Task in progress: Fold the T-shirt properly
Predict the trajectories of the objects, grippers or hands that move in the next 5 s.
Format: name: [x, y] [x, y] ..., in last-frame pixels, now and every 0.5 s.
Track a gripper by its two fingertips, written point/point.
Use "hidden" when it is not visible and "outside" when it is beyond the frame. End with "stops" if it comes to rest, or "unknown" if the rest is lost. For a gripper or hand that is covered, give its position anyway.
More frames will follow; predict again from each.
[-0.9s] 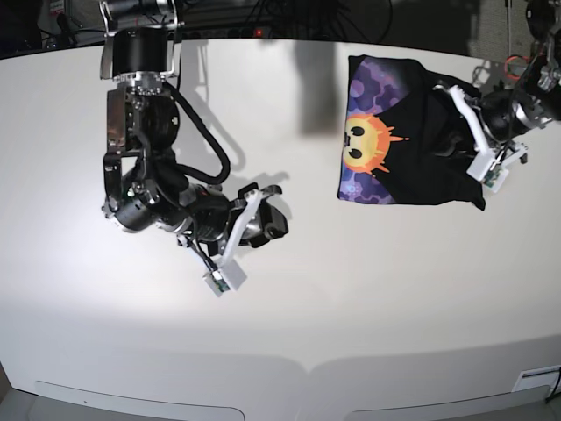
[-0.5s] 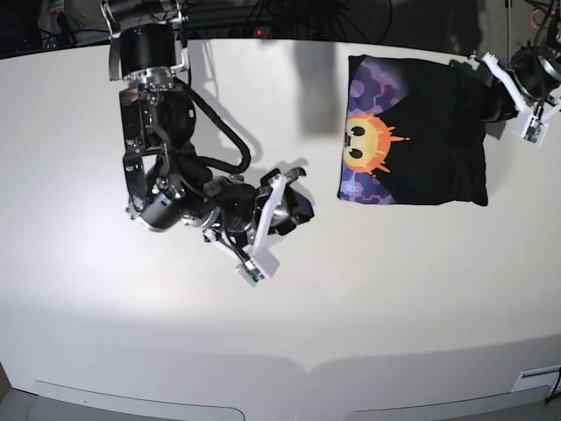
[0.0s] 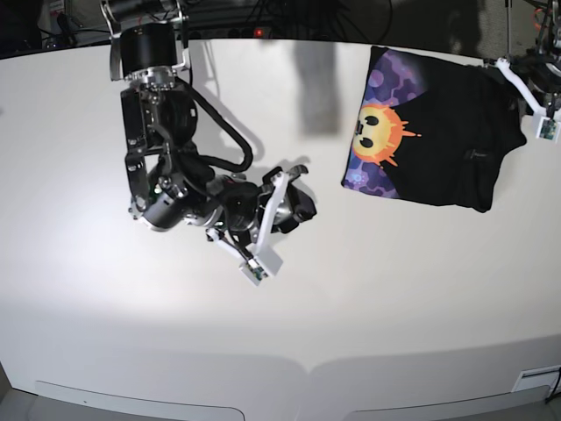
black T-shirt with sun print: [433, 131] [437, 132] [435, 136] [414, 148] [365, 162] [350, 170] stops
robot's left gripper: [517, 111]/[497, 104] [532, 125]/[519, 124] [500, 117]/[500, 117] [482, 165]/[482, 165] [411, 209]/[410, 209] [415, 247]/[415, 247] [494, 203]/[494, 203] [514, 69]/[513, 69] outside outside [420, 9]/[420, 9]
robot's right gripper: [325, 226]/[311, 237] [336, 230]/[326, 238] [377, 206]/[376, 206] [328, 191]/[328, 191] [221, 183]/[220, 183] [187, 178]/[186, 179] [166, 162]/[166, 162] [132, 47]/[131, 47] outside outside [171, 40]/[171, 40]

